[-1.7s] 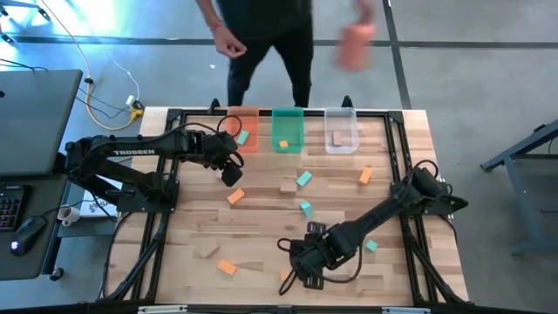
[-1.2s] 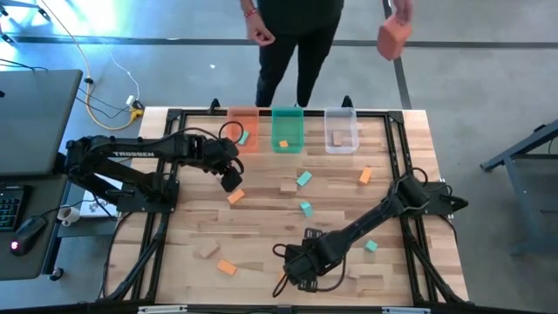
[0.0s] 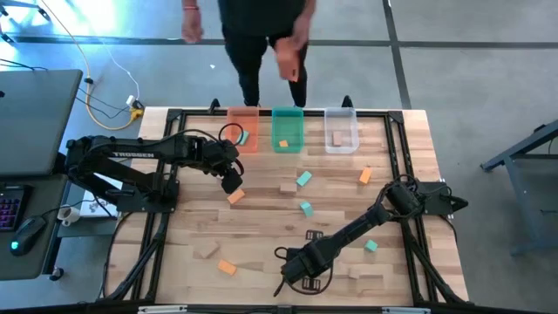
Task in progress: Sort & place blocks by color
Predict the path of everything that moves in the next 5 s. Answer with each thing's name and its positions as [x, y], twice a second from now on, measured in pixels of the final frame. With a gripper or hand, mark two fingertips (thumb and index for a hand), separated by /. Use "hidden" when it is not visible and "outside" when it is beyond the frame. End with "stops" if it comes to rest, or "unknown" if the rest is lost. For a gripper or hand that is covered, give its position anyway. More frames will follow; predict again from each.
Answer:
teal block: hidden hidden hidden hidden hidden hidden hidden [278, 112] [271, 112] [266, 114] [265, 114]
hand on the left: [201, 35]/[194, 42] [197, 42]/[190, 49] [192, 48]/[186, 55] [212, 47]/[205, 52] [237, 39]/[232, 45] [248, 35]/[242, 39] [246, 31]/[239, 35] [244, 29]/[237, 34] [244, 31]/[237, 35] [229, 36]/[223, 39] [213, 37]/[206, 40]
hand on the right: [292, 44]/[299, 48] [298, 39]/[305, 44] [303, 35]/[311, 39] [347, 22]/[356, 26] [387, 16]/[398, 21] [356, 34]/[363, 39] [417, 20]/[409, 29] [429, 17]/[419, 27] [369, 28]/[373, 34] [341, 32]/[348, 36] [324, 33]/[332, 37]
robot's left gripper: [232, 166]/[238, 175] [234, 161]/[240, 170] [236, 153]/[242, 162] [235, 145]/[240, 154] [245, 135]/[249, 144] [255, 131]/[258, 141] [265, 119]/[266, 131] [267, 110]/[267, 124] [267, 108]/[267, 122] [267, 107]/[267, 120] [267, 111]/[267, 117]
robot's right gripper: [309, 263]/[310, 256] [298, 243]/[299, 236] [293, 224]/[294, 218] [288, 199]/[291, 194] [289, 178]/[292, 172] [290, 147]/[292, 141] [285, 132]/[287, 126] [281, 122]/[282, 116] [271, 121]/[272, 115] [265, 126]/[266, 120] [265, 126]/[266, 119]

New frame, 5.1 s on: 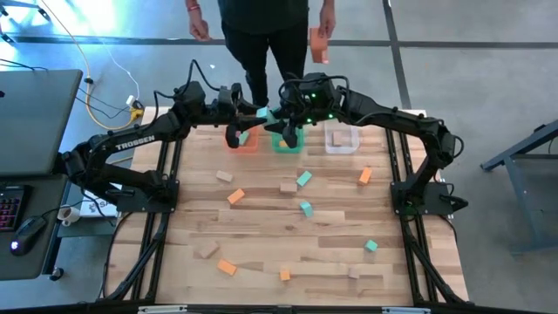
teal block: [265, 114] [255, 115] [246, 117] [246, 126] hidden hidden hidden [242, 136] stops
hand on the left: [210, 37]/[203, 40] [210, 37]/[203, 41] [210, 39]/[203, 44] [258, 40]/[250, 45] [279, 46]/[271, 52] [265, 49]/[257, 55] [243, 51]/[236, 56] [222, 52]/[214, 58] [244, 44]/[237, 50] [281, 23]/[274, 29] [276, 14]/[268, 21]
hand on the right: [321, 33]/[329, 37] [337, 26]/[346, 30] [354, 26]/[363, 30] [374, 27]/[383, 31] [358, 25]/[366, 28] outside outside outside [291, 10]/[299, 13] outside outside
robot's left gripper: [267, 111]/[267, 118] [260, 114]/[261, 120] [247, 115]/[250, 119] [246, 124]/[248, 127] [245, 128]/[248, 133] [243, 124]/[250, 133] [246, 112]/[252, 121] [240, 106]/[246, 116] [229, 107]/[235, 118] [222, 110]/[229, 121] [227, 117]/[232, 128]
robot's right gripper: [265, 127]/[267, 118] [276, 131]/[282, 120] [276, 139]/[284, 128] [275, 144]/[283, 132] [272, 161]/[280, 149] [280, 173]/[286, 161] [283, 186]/[288, 173] [285, 193]/[288, 180] [288, 194]/[289, 184] [288, 189]/[290, 185] [293, 162]/[295, 157]

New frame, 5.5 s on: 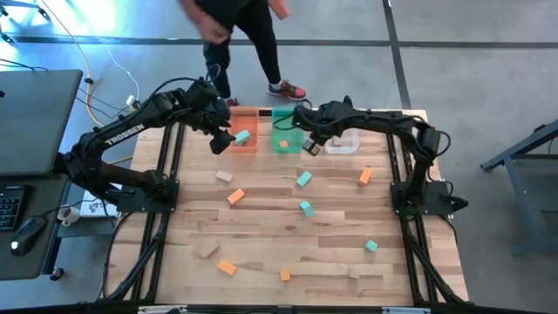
hand on the left: [228, 35]/[219, 42] [183, 48]/[176, 54] [218, 38]/[211, 44] [212, 45]/[205, 55] [194, 51]/[187, 58] [207, 45]/[199, 51] [221, 39]/[213, 44] [255, 15]/[247, 21] [250, 15]/[243, 20] [232, 37]/[224, 41] [223, 61]/[214, 66]
hand on the right: outside [259, 5]/[262, 9] outside [269, 6]/[276, 10] [262, 17]/[269, 19] [269, 10]/[277, 12] [276, 3]/[284, 4] outside outside outside outside
robot's left gripper: [231, 127]/[235, 139] [235, 135]/[238, 148] [237, 141]/[240, 153] [241, 165]/[241, 178] [238, 188]/[238, 203] [234, 213]/[230, 229] [232, 238]/[225, 254] [229, 255]/[221, 270] [231, 261]/[224, 276] [227, 263]/[223, 272] [231, 259]/[229, 264]
robot's right gripper: [321, 136]/[324, 132] [336, 129]/[341, 126] [336, 134]/[341, 132] [337, 137]/[343, 133] [337, 132]/[347, 126] [334, 129]/[344, 123] [327, 141]/[338, 136] [324, 150]/[335, 144] [324, 155]/[335, 149] [324, 161]/[334, 154] [324, 167]/[334, 159]

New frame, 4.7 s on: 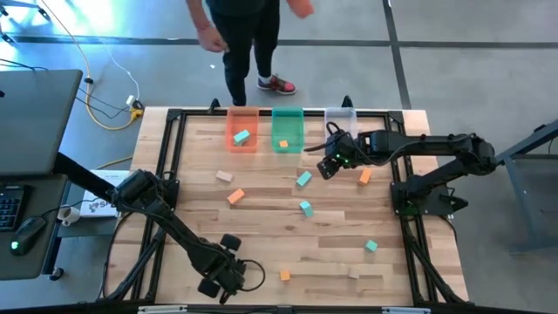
orange block: hidden hidden [263, 214] [266, 202] [271, 182] [272, 173] [271, 172] [272, 167] [273, 166] [274, 166] [278, 159]
hand on the left: [228, 47]/[220, 51] [220, 70]/[210, 75] [188, 77]/[179, 83] [194, 70]/[184, 76] [221, 43]/[209, 51] outside [227, 5]/[214, 17] [231, 2]/[223, 7] [230, 2]/[222, 7] [223, 6]/[214, 15] outside
hand on the right: outside outside outside outside [284, 6]/[294, 3] outside outside [284, 7]/[292, 11] [265, 15]/[273, 20] [259, 15]/[269, 18] outside
robot's left gripper: [226, 265]/[223, 270] [239, 251]/[237, 256] [257, 221]/[256, 227] [268, 197]/[267, 203] [269, 182]/[268, 187] [270, 173]/[269, 176] [268, 176]/[267, 178] [272, 170]/[270, 171] [274, 170]/[271, 171] [273, 171]/[270, 171] [280, 165]/[276, 167]
robot's right gripper: [325, 162]/[336, 156] [323, 170]/[333, 163] [306, 178]/[311, 167] [294, 174]/[296, 160] [291, 165]/[289, 150] [293, 152]/[288, 135] [285, 161]/[278, 147] [280, 175]/[272, 162] [276, 174]/[270, 162] [273, 169]/[272, 167] [276, 167]/[276, 165]

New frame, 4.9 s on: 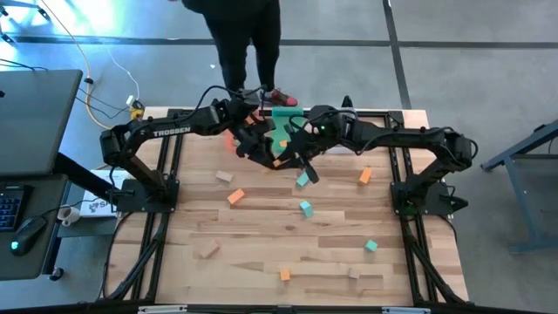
orange block: [276, 163] [282, 144] [287, 127] [287, 125] hidden hidden hidden hidden [289, 133] stops
hand on the left: outside outside [198, 36]/[189, 40] [209, 47]/[200, 51] [198, 54]/[187, 57] [204, 48]/[195, 51] [242, 35]/[234, 39] [311, 21]/[304, 26] [383, 33]/[375, 39] [454, 14]/[445, 23] outside
robot's left gripper: [278, 167]/[274, 169] [281, 148]/[279, 151] [281, 127]/[283, 132] [275, 113]/[280, 121] [268, 110]/[273, 118] [267, 110]/[271, 119] [262, 115]/[266, 124] [243, 120]/[248, 131] [233, 135]/[236, 145] [232, 152]/[236, 161] [235, 165]/[239, 175]
robot's right gripper: [275, 168]/[274, 166] [284, 155]/[283, 154] [287, 130]/[287, 128] [288, 125]/[289, 124] [288, 130]/[289, 129] [288, 132]/[290, 131] [286, 130]/[292, 128] [285, 124]/[291, 122] [285, 144]/[291, 141] [294, 172]/[300, 167] [302, 195]/[309, 189]

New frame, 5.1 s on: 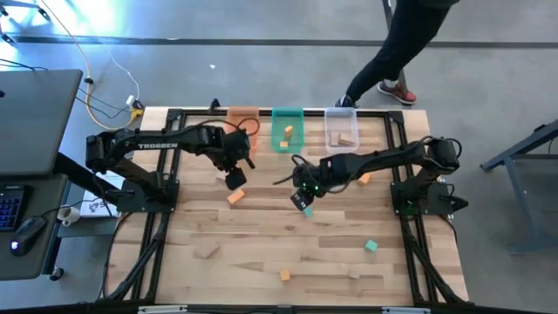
teal block: [306, 208] hidden hidden hidden hidden [287, 192] [278, 171] [271, 140] [268, 117] [265, 109] [264, 108]
hand on the right: outside [508, 8]/[517, 12] [473, 6]/[482, 10] outside outside outside outside outside outside outside outside
robot's left gripper: [235, 167]/[240, 177] [233, 182]/[238, 193] [231, 185]/[237, 195] [231, 185]/[237, 196] [232, 184]/[237, 195] [233, 173]/[238, 184] [235, 152]/[240, 163] [242, 127]/[246, 137] [248, 108]/[250, 118] [250, 102]/[250, 112] [258, 106]/[254, 118]
robot's right gripper: [301, 198]/[310, 192] [308, 208]/[318, 201] [304, 209]/[313, 202] [302, 211]/[311, 204] [306, 211]/[310, 208] [294, 206]/[298, 203] [278, 177]/[281, 174] [272, 145]/[275, 141] [268, 124]/[271, 121] [264, 109]/[266, 105] [265, 110]/[267, 105]

